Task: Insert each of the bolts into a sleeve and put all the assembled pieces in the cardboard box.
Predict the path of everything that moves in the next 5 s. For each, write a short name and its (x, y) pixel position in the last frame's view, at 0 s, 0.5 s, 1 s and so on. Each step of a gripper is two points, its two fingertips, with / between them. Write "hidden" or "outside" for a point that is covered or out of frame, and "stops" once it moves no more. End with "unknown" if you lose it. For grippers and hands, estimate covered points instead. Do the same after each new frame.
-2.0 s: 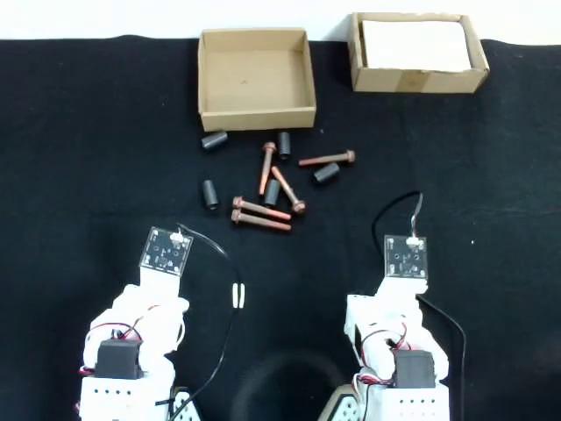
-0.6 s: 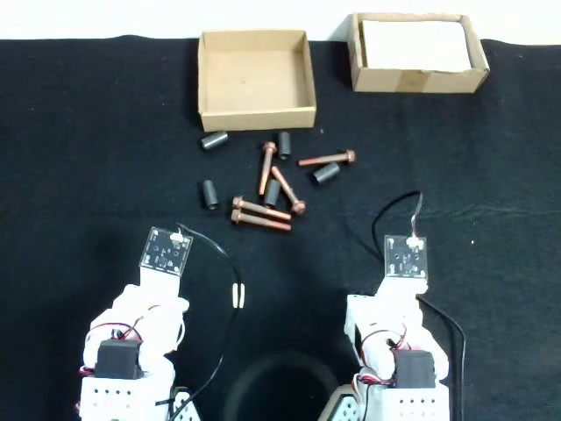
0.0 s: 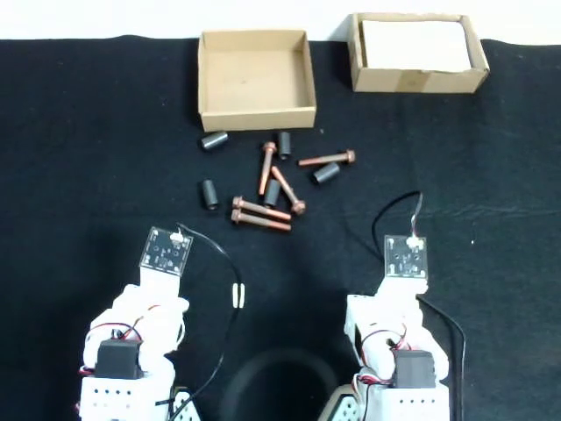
left gripper: (165, 296)/(172, 298) (165, 296)/(172, 298) (165, 296)/(172, 298) (165, 296)/(172, 298) (165, 296)/(172, 298) (165, 296)/(172, 298) (165, 295)/(172, 297) (164, 290)/(171, 292) (164, 291)/(171, 292) (165, 295)/(172, 296) (163, 282)/(170, 283)
right gripper: (384, 297)/(391, 297) (384, 297)/(391, 297) (384, 297)/(391, 297) (384, 297)/(391, 297) (384, 297)/(391, 297) (384, 297)/(391, 297) (384, 295)/(391, 295) (384, 286)/(391, 286) stops

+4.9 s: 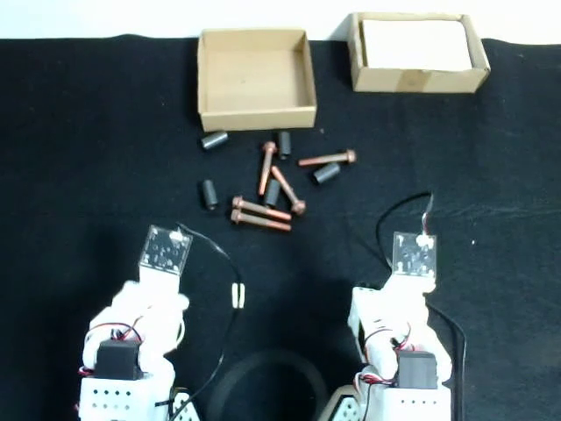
left gripper: (164, 291)/(171, 293) (157, 244)/(164, 246) (160, 263)/(167, 265) (163, 283)/(170, 284) (153, 252)/(160, 254) (101, 163)/(108, 164) (102, 158)/(110, 159) (131, 193)/(140, 194) (140, 203)/(149, 203) stops
right gripper: (382, 286)/(390, 287) (382, 286)/(390, 287) (382, 286)/(390, 287) (382, 286)/(390, 287) (382, 286)/(390, 287) (378, 252)/(386, 253) (353, 176)/(363, 178) (329, 151)/(346, 158) (321, 163)/(342, 175) stops

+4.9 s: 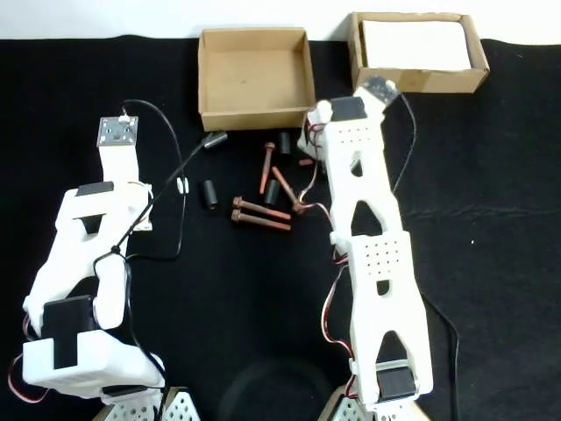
right gripper: (323, 162)/(344, 177) (330, 165)/(344, 182) (331, 166)/(344, 182) (331, 161)/(348, 175) (327, 168)/(348, 176) (323, 175)/(348, 176) (324, 167)/(350, 165) (324, 166)/(350, 165) (323, 170)/(348, 177) (326, 158)/(351, 166) (330, 161)/(354, 171)

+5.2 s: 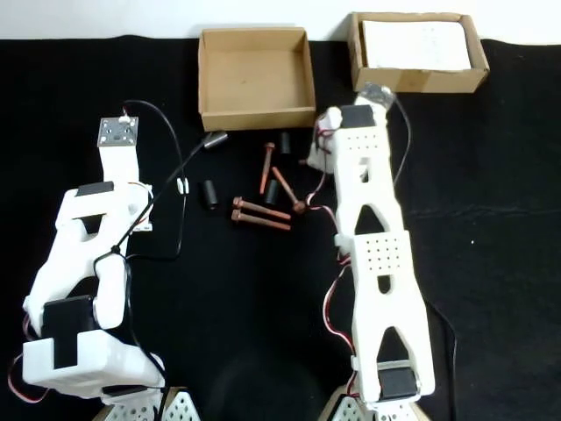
copper bolt: (266, 167) (266, 167) (266, 167) (266, 167) (266, 167) (266, 167) (266, 167) (266, 167) (265, 167) (263, 167) (242, 199)
left gripper: (140, 202)/(149, 202) (140, 202)/(149, 202) (140, 202)/(149, 202) (140, 202)/(149, 202) (140, 202)/(149, 202) (140, 203)/(150, 203) (188, 174)/(202, 177) (239, 150)/(259, 153) (254, 149)/(270, 151) (259, 153)/(269, 154) (240, 184)/(250, 187)
right gripper: (331, 169)/(355, 179) (335, 172)/(359, 179) (339, 161)/(363, 167) (337, 172)/(362, 177) (339, 175)/(363, 178) (342, 179)/(365, 180) (379, 169)/(403, 166) (399, 238)/(423, 232) (398, 252)/(423, 245) (394, 247)/(419, 240) (397, 242)/(422, 236)

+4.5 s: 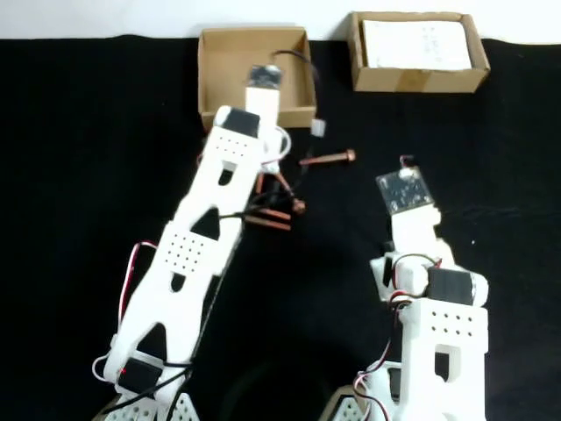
black sleeve: hidden hidden hidden hidden hidden hidden hidden hidden hidden (316, 215) (286, 215)
copper bolt: (263, 167) (242, 199) (221, 232) (201, 264) (204, 280) (203, 278) (205, 273) (208, 265) (211, 257) (200, 195) (216, 166)
left gripper: (259, 153)/(269, 154) (240, 184)/(250, 187) (221, 216)/(230, 219) (202, 247)/(210, 251) (206, 262)/(214, 266) (205, 260)/(214, 264) (206, 255)/(215, 258) (210, 247)/(218, 250) (213, 239)/(222, 242) (195, 186)/(205, 190) (200, 149)/(221, 153)
right gripper: (394, 247)/(419, 240) (397, 242)/(422, 236) (400, 237)/(425, 232) (403, 232)/(428, 227) (402, 223)/(426, 219) (399, 222)/(423, 219) (397, 225)/(421, 221) (399, 230)/(423, 227) (401, 236)/(425, 232) (314, 223)/(334, 221) (271, 224)/(294, 214)

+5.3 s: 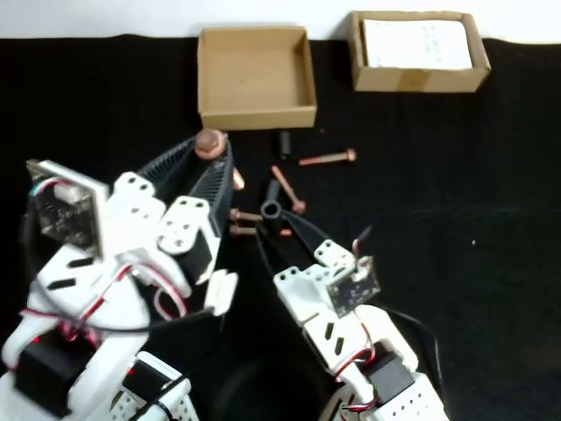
black sleeve: (272, 216) (272, 216) (273, 215) hidden hidden hidden (273, 213) (286, 201) (307, 183) (302, 108) (290, 57)
copper bolt: (222, 159) (264, 170) (269, 172) (272, 169) (273, 168) (272, 177) (271, 199) (285, 199) (308, 186) (303, 110) (292, 57)
left gripper: (201, 137)/(227, 141) (251, 145)/(274, 150) (258, 146)/(281, 153) (261, 144)/(285, 152) (263, 144)/(287, 152) (260, 154)/(284, 162) (253, 177)/(284, 194) (209, 171)/(239, 186) (147, 148)/(169, 154) (145, 169)/(165, 173) (157, 207)/(174, 211)
right gripper: (259, 225)/(283, 212) (259, 225)/(283, 212) (259, 225)/(283, 211) (259, 225)/(283, 211) (259, 225)/(283, 211) (259, 225)/(283, 211) (259, 225)/(283, 212) (273, 211)/(297, 199) (294, 189)/(318, 180) (289, 112)/(313, 106) (278, 60)/(300, 56)

